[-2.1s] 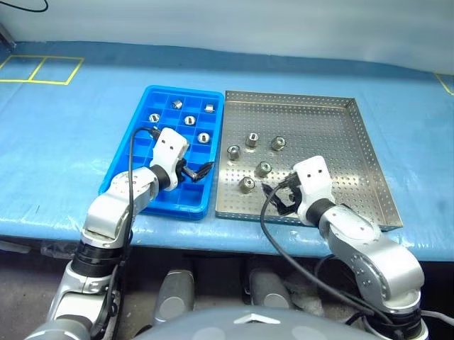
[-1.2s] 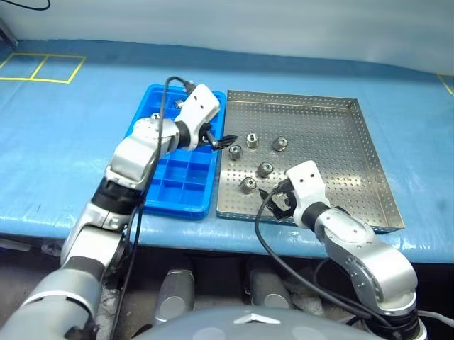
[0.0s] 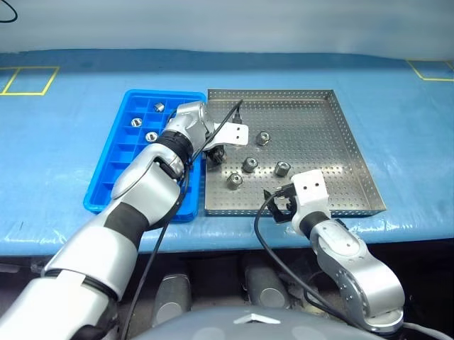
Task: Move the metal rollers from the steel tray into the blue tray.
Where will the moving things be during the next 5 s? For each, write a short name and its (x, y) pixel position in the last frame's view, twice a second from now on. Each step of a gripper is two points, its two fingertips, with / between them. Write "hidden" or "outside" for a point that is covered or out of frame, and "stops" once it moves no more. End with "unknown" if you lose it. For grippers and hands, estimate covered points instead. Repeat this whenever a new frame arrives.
metal roller: (218, 152) (215, 130) (180, 124) (148, 132) hidden (128, 154) (122, 156) (115, 160) (111, 162) (116, 159) (118, 158)
metal roller: hidden (237, 137) (247, 138) (254, 139) (252, 140) hidden hidden hidden hidden (230, 137) (235, 137)
metal roller: (234, 181) (235, 181) (242, 182) (249, 182) (245, 182) (240, 181) (233, 180) (228, 179) (226, 180) (230, 180) (231, 180)
metal roller: (262, 138) (264, 138) (273, 141) (281, 143) (277, 142) (270, 140) (261, 138) (255, 137) (252, 136) (257, 136) (259, 137)
metal roller: (282, 169) (283, 169) (291, 172) (300, 175) (296, 173) (289, 170) (281, 168) (276, 166) (273, 165) (277, 167) (278, 167)
metal roller: (250, 164) (251, 165) (258, 166) (266, 168) (262, 167) (256, 166) (248, 164) (243, 163) (241, 163) (245, 163) (246, 163)
left gripper: (218, 147)/(219, 160) (212, 125)/(219, 135) (175, 120)/(188, 126) (136, 133)/(157, 134) (153, 136)/(182, 136) (211, 131)/(239, 135) (228, 132)/(254, 141) (222, 134)/(248, 143) (217, 134)/(242, 140) (221, 130)/(238, 131) (227, 132)/(248, 137)
right gripper: (264, 189)/(295, 180) (261, 187)/(292, 177) (250, 184)/(280, 171) (240, 183)/(269, 168) (243, 184)/(272, 171) (248, 183)/(278, 172) (252, 183)/(283, 172) (253, 182)/(285, 171) (252, 182)/(285, 170) (248, 181)/(280, 170) (247, 184)/(278, 172)

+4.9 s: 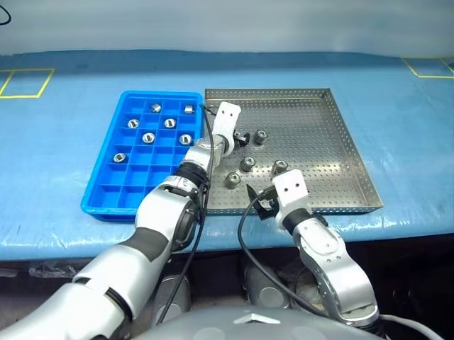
metal roller: (119, 158) (114, 160) (114, 161) (117, 159) hidden hidden hidden (132, 154) (130, 154) hidden hidden
metal roller: (235, 137) hidden (230, 132) (194, 112) (164, 143) (158, 160) (160, 170) (151, 173) (147, 175) (150, 174) (161, 170)
metal roller: (232, 180) (228, 180) (227, 180) (231, 180) (241, 180) hidden hidden (240, 180) (227, 169) (199, 141) (155, 144)
metal roller: (260, 137) (254, 136) (254, 135) (258, 137) (272, 140) (279, 141) (281, 142) (271, 139) (267, 138) (269, 139) (282, 142)
metal roller: (279, 167) (275, 166) (274, 166) (278, 167) (291, 171) (297, 173) (299, 174) (290, 171) (286, 169) (288, 170) (299, 174)
metal roller: (247, 164) (243, 163) (242, 163) (246, 164) (258, 165) (264, 167) (266, 167) (258, 165) (253, 164) (253, 165) (265, 167)
left gripper: (228, 131)/(248, 135) (223, 135)/(248, 145) (222, 130)/(239, 133) (187, 110)/(206, 113) (156, 139)/(174, 143) (147, 154)/(168, 159) (156, 160)/(181, 168) (210, 168)/(231, 180) (220, 162)/(236, 173) (193, 133)/(211, 138) (150, 137)/(170, 135)
right gripper: (247, 184)/(277, 172) (250, 182)/(282, 171) (250, 181)/(282, 171) (238, 178)/(269, 164) (225, 183)/(252, 164) (219, 186)/(246, 165) (224, 187)/(251, 167) (251, 185)/(282, 171) (255, 185)/(287, 171) (241, 184)/(270, 168) (218, 186)/(243, 164)

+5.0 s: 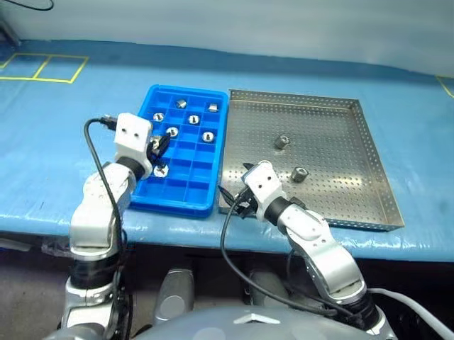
metal roller: hidden (152, 147) (152, 147) (143, 149) (142, 150) (140, 150) (139, 151) (148, 147) stops
metal roller: (155, 144) (135, 179) hidden (131, 186) (129, 187) (128, 187) (127, 188) (135, 183) stops
metal roller: (282, 142) (289, 144) (289, 144) (281, 142) (279, 141) (278, 140) (277, 140) (204, 113) (196, 142) (192, 150) (189, 151)
metal roller: (299, 174) (306, 178) (306, 178) hidden hidden hidden hidden (304, 176) (307, 177) stops
left gripper: (150, 137)/(170, 135) (129, 172)/(147, 171) (131, 164)/(167, 164) (199, 140)/(232, 152) (225, 157)/(252, 178) (237, 163)/(262, 187) (221, 154)/(248, 174) (185, 151)/(215, 164) (175, 157)/(205, 168) (173, 157)/(203, 169) (180, 154)/(210, 166)
right gripper: (218, 186)/(243, 164) (204, 195)/(226, 169) (207, 193)/(230, 169) (271, 144)/(302, 138) (267, 134)/(299, 133) (268, 135)/(294, 135) (269, 137)/(286, 137) (197, 115)/(211, 108) (189, 143)/(203, 137) (206, 138)/(234, 129) (261, 130)/(291, 128)

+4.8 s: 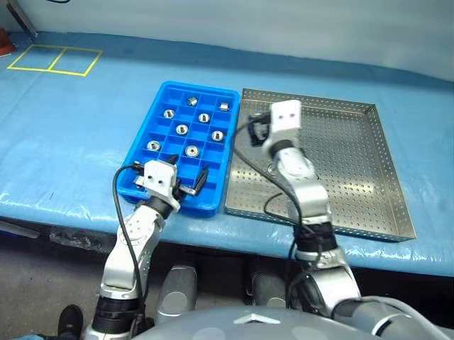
metal roller: (153, 146) (147, 148) (144, 149) (144, 149) (151, 146) (156, 144) (155, 145) (148, 147) stops
metal roller: (140, 181) (134, 184) (131, 186) (131, 185) hidden hidden hidden (134, 184) (135, 183) (135, 184) hidden
metal roller: (309, 178) (304, 175) (301, 174) (269, 153) (220, 148) (208, 166) (211, 173) (206, 174) stops
metal roller: (274, 170) (268, 169) (265, 168) hidden (278, 164) (279, 164) hidden (270, 163) (268, 165) (270, 165) (221, 135)
left gripper: (177, 154)/(207, 166) (185, 153)/(215, 166) (189, 153)/(219, 166) (183, 153)/(212, 166) (164, 157)/(195, 171) (159, 159)/(190, 173) (167, 155)/(198, 168) (180, 152)/(210, 166) (192, 159)/(220, 175) (192, 161)/(220, 178) (169, 165)/(198, 181)
right gripper: (250, 118)/(281, 114) (278, 148)/(307, 149) (292, 167)/(314, 169) (262, 151)/(278, 149) (213, 149)/(228, 143) (197, 166)/(215, 158) (222, 157)/(248, 147) (258, 149)/(288, 147) (255, 161)/(284, 159) (262, 164)/(279, 163) (214, 138)/(230, 130)

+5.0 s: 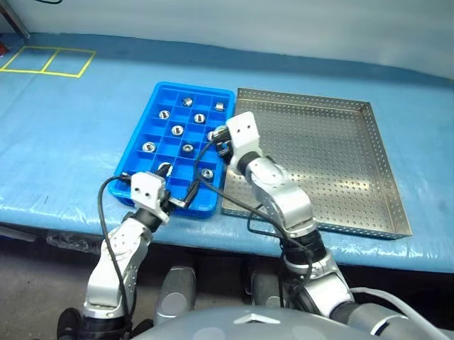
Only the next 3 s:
metal roller: (149, 147) (154, 146) (160, 145) (158, 145) hidden hidden hidden
metal roller: (165, 169) (170, 168) (175, 167) (174, 168) hidden hidden hidden
metal roller: (187, 149) (193, 148) (198, 148) (194, 149) (184, 151) (173, 153) (174, 153)
metal roller: (206, 174) (211, 175) (216, 175) (213, 175) (204, 176) (194, 176) (196, 176)
metal roller: (221, 135) (209, 155) (196, 175) (183, 190) (175, 193) (167, 195) (168, 195)
left gripper: (169, 165)/(198, 181) (170, 161)/(200, 177) (172, 158)/(201, 173) (177, 154)/(206, 168) (164, 149)/(195, 156) (150, 144)/(183, 144) (151, 146)/(183, 146)
right gripper: (214, 138)/(230, 130) (206, 155)/(225, 144) (197, 172)/(219, 159) (217, 163)/(243, 152) (250, 164)/(280, 159) (284, 166)/(316, 167) (280, 166)/(313, 167)

